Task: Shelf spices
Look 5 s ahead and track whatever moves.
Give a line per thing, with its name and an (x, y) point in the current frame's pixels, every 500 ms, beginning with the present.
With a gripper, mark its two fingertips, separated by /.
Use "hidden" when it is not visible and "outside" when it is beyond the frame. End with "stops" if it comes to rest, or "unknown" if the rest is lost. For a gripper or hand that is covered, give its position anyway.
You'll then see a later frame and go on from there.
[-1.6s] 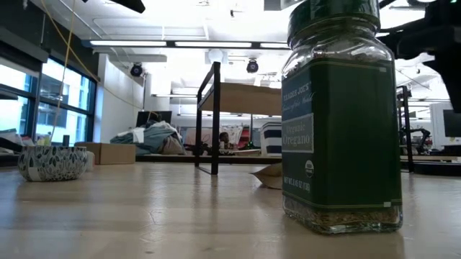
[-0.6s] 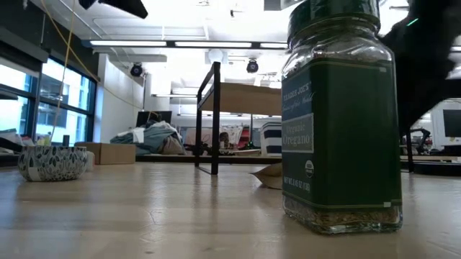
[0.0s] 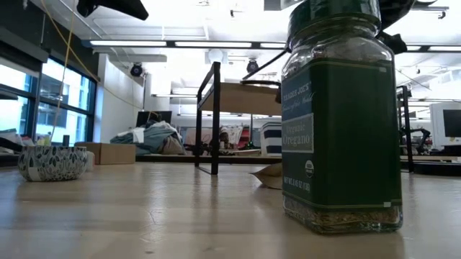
wooden shelf with black metal frame: (303, 119) (303, 119) (303, 119) (299, 119) (294, 119) (289, 119) (287, 119) (287, 119) (286, 119) (285, 119) (282, 121)
brown foil pouch: (295, 177) (283, 179) (270, 182) (265, 183) stops
robot's left gripper: (148, 17)/(148, 17) (148, 17)/(148, 17) (151, 21)/(151, 21) (154, 29)/(154, 29) (152, 29)/(152, 29) (124, 42)/(124, 42) (144, 69)/(144, 69) (161, 83)/(161, 83) (169, 97)/(169, 97) (178, 115)/(178, 115) (174, 111)/(174, 111)
robot's right gripper: (307, 176)/(307, 176) (297, 180)/(297, 180) (329, 95)/(329, 95) (386, 69)/(386, 69) (409, 101)/(409, 101) (389, 101)/(389, 101) (388, 99)/(388, 99) (396, 83)/(396, 83) (382, 87)/(382, 87) (377, 93)/(377, 93) (384, 90)/(384, 90)

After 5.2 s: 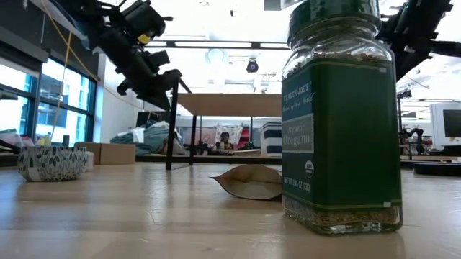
robot's left gripper: (171, 109)/(171, 109) (166, 94)/(166, 94) (155, 50)/(155, 50) (173, 34)/(173, 34) outside outside outside outside (303, 24)/outside (338, 34)/outside (364, 59)/(371, 30)
robot's right gripper: (384, 89)/(384, 89) (396, 90)/(396, 90) (405, 85)/(405, 85) (413, 73)/(413, 73) (407, 73)/(407, 73) (402, 73)/(402, 73) (401, 71)/(401, 71) (400, 71)/(400, 71) (398, 70)/(398, 70) stops

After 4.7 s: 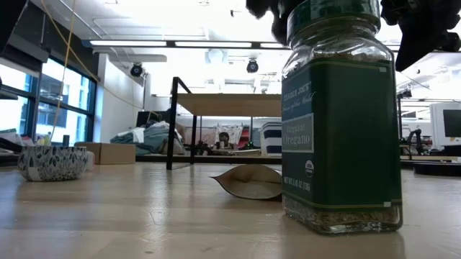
brown spice jar with yellow lid: hidden hidden (376, 131) (386, 123) (251, 16) (218, 77) (215, 77) (213, 76) stops
robot's left gripper: (345, 39)/(344, 8) (357, 71)/(358, 46) (355, 107)/(362, 97) (369, 94)/(382, 81) (250, 7)/outside (216, 67)/(225, 62) (206, 77)/(218, 75) (200, 53)/(214, 47) outside (153, 22)/outside (160, 37)/(160, 9)
robot's right gripper: (397, 70)/(397, 70) (395, 70)/(395, 70) (394, 70)/(394, 70) (394, 70)/(394, 70) (393, 70)/(393, 70) (391, 70)/(391, 70) (392, 70)/(392, 70) (392, 70)/(392, 70) (384, 60)/(384, 60) (412, 25)/(412, 26) outside

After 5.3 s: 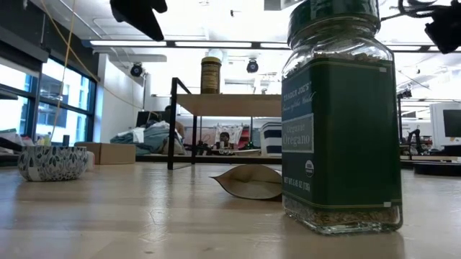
green oregano jar: (341, 115) (341, 115) (341, 115) (341, 115) (341, 115) (341, 115) (344, 114) (347, 113) (324, 49) (270, 44) (237, 75)
robot's left gripper: (163, 41)/(166, 14) (167, 41)/(171, 12) (168, 40)/(171, 12) (170, 37)/(174, 5) (225, 16)/outside (298, 44)/outside (328, 63)/(320, 12) (348, 73)/(354, 27) (345, 23)/outside (257, 25)/(267, 18) (234, 62)/(244, 57)

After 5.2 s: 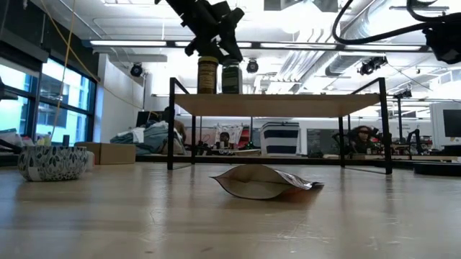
robot's left gripper: (229, 66)/(240, 61) (232, 61)/(248, 50) (243, 11)/outside outside outside outside outside outside outside outside outside
robot's right gripper: outside outside outside outside outside outside outside (417, 54)/(436, 63) (278, 56)/(294, 62) (258, 80)/(278, 86) (266, 50)/(291, 61)

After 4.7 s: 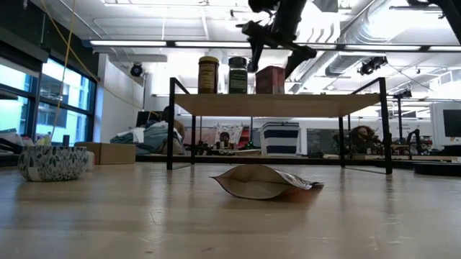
brown foil pouch: (265, 183) (265, 183) (265, 183) (266, 183) (267, 183) (261, 130) (255, 76) (251, 34) hidden hidden hidden
robot's left gripper: outside outside (183, 128)/(202, 103) (217, 196)/(256, 164) (239, 199)/(273, 170) (270, 189)/(272, 188) (250, 82)/(250, 82) (245, 1)/(245, 1) outside outside outside
robot's right gripper: (255, 73)/(282, 83) (285, 29)/(309, 41) (326, 24)/(355, 35) (346, 31)/(379, 42) (347, 30)/(379, 42) (345, 31)/(377, 41) outside/(406, 18) outside/(379, 18) outside outside outside

